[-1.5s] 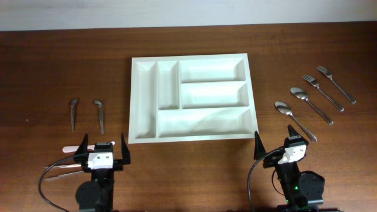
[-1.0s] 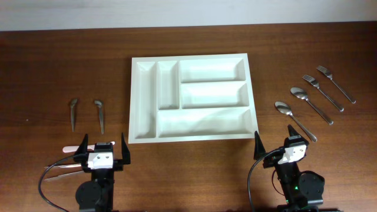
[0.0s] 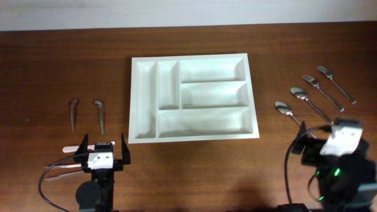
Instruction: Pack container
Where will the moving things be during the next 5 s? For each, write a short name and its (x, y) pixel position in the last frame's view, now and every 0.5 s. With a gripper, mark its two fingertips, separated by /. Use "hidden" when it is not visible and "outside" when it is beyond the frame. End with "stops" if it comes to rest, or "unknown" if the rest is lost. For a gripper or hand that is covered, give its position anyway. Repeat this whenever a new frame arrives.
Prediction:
robot's right gripper: (304, 122)/(345, 126) (291, 106)/(332, 102) (288, 112)/(320, 97) (308, 101)/(338, 88) (294, 109)/(317, 99) (287, 112)/(308, 104) (283, 113)/(306, 110) (286, 111)/(307, 102) (285, 124)/(305, 115) (283, 121)/(302, 110) (281, 122)/(301, 110)

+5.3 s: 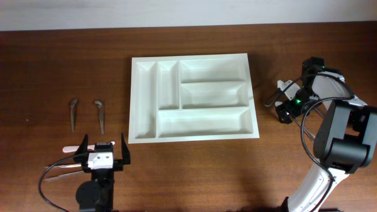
large metal spoon: (294, 120) (294, 120) (294, 119) (295, 119) (295, 119) (295, 121) (295, 112) (281, 88) (249, 65) (229, 56) (220, 58)
robot's right gripper: (281, 122)/(301, 110) (282, 119)/(298, 110) (285, 116)/(293, 111) (283, 119)/(293, 113) (287, 119)/(295, 115) (290, 119)/(292, 117) (291, 116)/(291, 116) (286, 76)/(286, 76) (245, 55)/(246, 55) (236, 52)/(236, 52) (224, 53)/(224, 53)

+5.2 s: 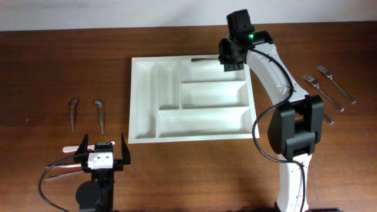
large metal spoon: (217, 59) (216, 67) (216, 74) stops
robot's right gripper: (222, 60)/(222, 60) (222, 59)/(222, 64) (249, 47)/(259, 70) (310, 74)/(339, 77) (327, 92)/(352, 86) (314, 101)/(335, 95) (308, 106)/(328, 101) (301, 107)/(322, 100) (302, 109)/(322, 101) (302, 111)/(323, 102) (298, 113)/(319, 104)

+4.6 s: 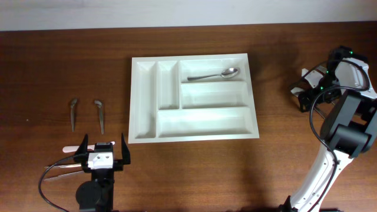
large metal spoon: (310, 104) (310, 104) (310, 104) (310, 104) (309, 105) (308, 105) (306, 104) (287, 67) (250, 46) (214, 51) (214, 55)
robot's right gripper: (302, 111)/(323, 102) (298, 113)/(319, 104) (298, 113)/(319, 103) (298, 112)/(319, 103) (304, 108)/(311, 104) (307, 105)/(307, 105) (305, 101)/(305, 101) (289, 54)/(289, 54) (246, 42)/(246, 42) (216, 49)/(216, 50) (219, 54)/(219, 54)

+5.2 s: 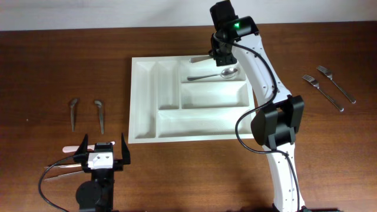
large metal spoon: (215, 57) (217, 67) stops
robot's right gripper: (219, 56)/(219, 56) (219, 52)/(222, 65) (262, 46)/(277, 66) (312, 69)/(337, 79) (313, 79)/(338, 77) (311, 90)/(335, 85) (309, 105)/(330, 97) (312, 104)/(333, 95) (312, 102)/(332, 94) (317, 99)/(326, 95) (320, 95)/(320, 95)

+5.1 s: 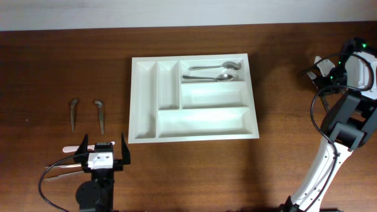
metal fork: (320, 92) (293, 68) (256, 61) (233, 69) (225, 79) (217, 90) (215, 93) stops
robot's right gripper: (319, 94)/(320, 94) (295, 66)/(296, 66) (251, 61)/(251, 61) (214, 71)/(214, 72) (216, 75)/(216, 75) (217, 84)/(217, 88) (236, 69)/(248, 89) (300, 71)/(328, 78) (342, 85)/(369, 92) (338, 74)/(364, 69) (325, 73)/(348, 63)

